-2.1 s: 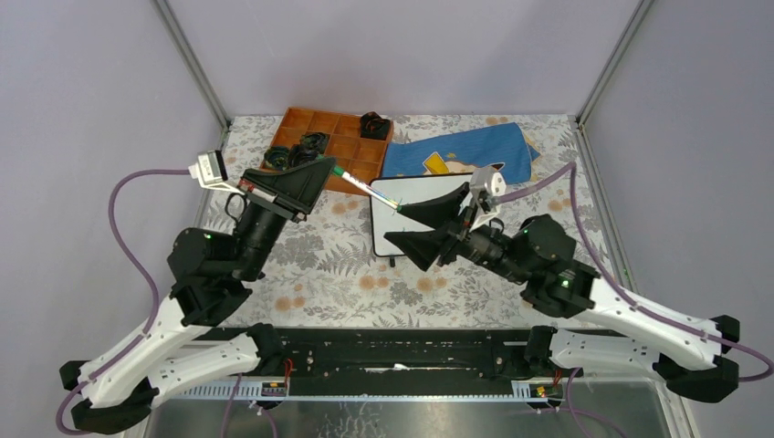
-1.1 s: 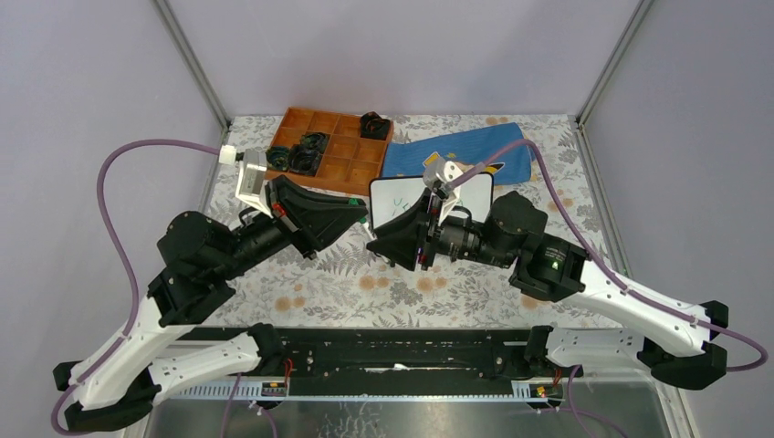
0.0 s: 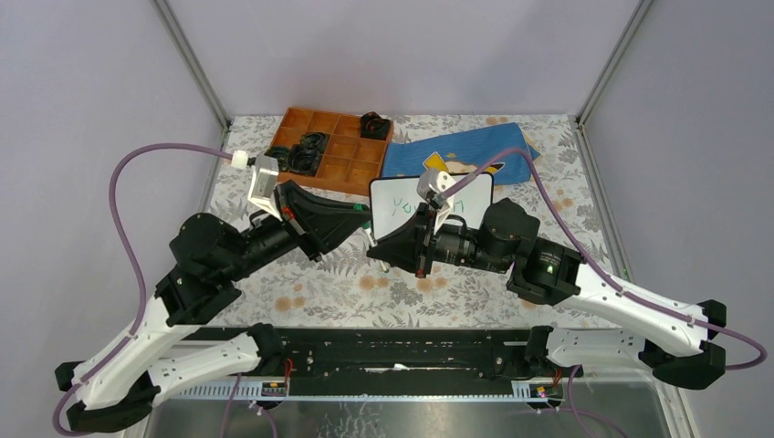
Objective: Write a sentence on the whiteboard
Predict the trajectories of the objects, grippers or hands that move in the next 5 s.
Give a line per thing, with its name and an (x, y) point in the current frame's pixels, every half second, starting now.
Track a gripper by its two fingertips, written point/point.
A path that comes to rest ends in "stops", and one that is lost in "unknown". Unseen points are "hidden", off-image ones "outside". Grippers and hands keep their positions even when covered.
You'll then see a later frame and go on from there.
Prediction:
white marker with green cap: (373, 237) (393, 235) (395, 235) (393, 230) (390, 227) (386, 234) (385, 236) (371, 228) (335, 233) (322, 241) (323, 247)
robot's left gripper: (373, 213)/(374, 215) (343, 202)/(361, 230) (362, 212)/(380, 236) (389, 226)/(398, 237) (396, 228)/(398, 232) (394, 225)/(398, 231) (397, 229)/(400, 233) (392, 226)/(392, 226) (343, 217)/(343, 217) (321, 240)/(322, 240) (323, 249)/(323, 248)
robot's right gripper: (369, 246)/(369, 246) (389, 244)/(389, 244) (396, 248)/(396, 248) (387, 237)/(387, 237) (385, 237)/(385, 237) (381, 241)/(381, 241) (379, 246)/(379, 246) (376, 259)/(389, 234) (433, 258)/(458, 244) (451, 259)/(479, 253) (461, 256)/(491, 253)

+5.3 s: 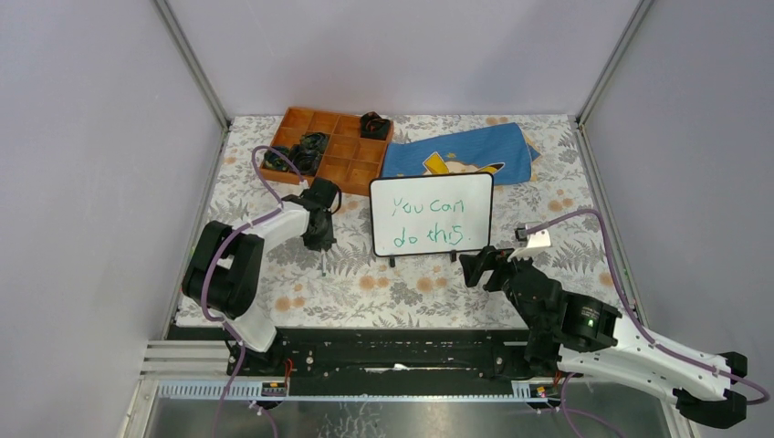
robot's left gripper: (323, 248)/(324, 248) (322, 248)/(325, 248) (322, 248)/(327, 247) (321, 248)/(330, 246) (315, 246)/(335, 243) (316, 245)/(336, 242) (317, 245)/(337, 242) (316, 229)/(336, 225) (305, 202)/(336, 197) (307, 184)/(336, 168) (316, 130)/(353, 120)
robot's right gripper: (461, 255)/(490, 252) (462, 255)/(491, 252) (462, 255)/(491, 253) (463, 257)/(492, 254) (462, 257)/(491, 255) (462, 258)/(491, 256) (462, 257)/(491, 256) (460, 257)/(491, 254) (427, 216)/(467, 211) (414, 123)/(454, 129) (478, 69)/(526, 82)

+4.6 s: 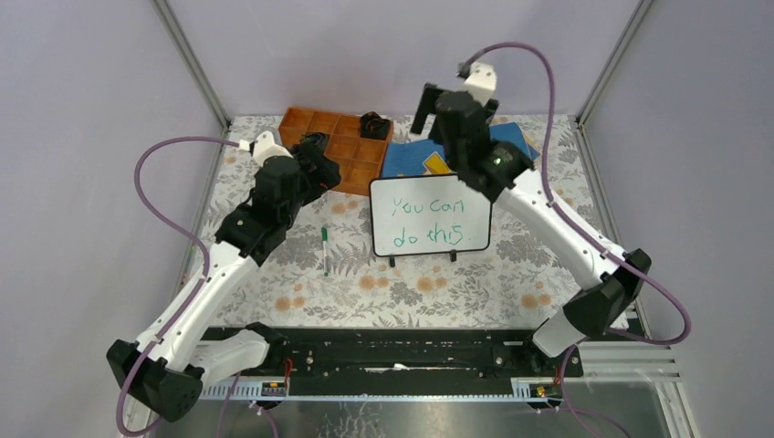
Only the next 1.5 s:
robot's left gripper: (307, 182)/(336, 164) (317, 117)/(354, 109) (276, 73)/(318, 73) (268, 80)/(308, 74)
robot's right gripper: (423, 112)/(462, 121) (478, 63)/(529, 75) (460, 128)/(517, 109) (507, 124)/(560, 114)

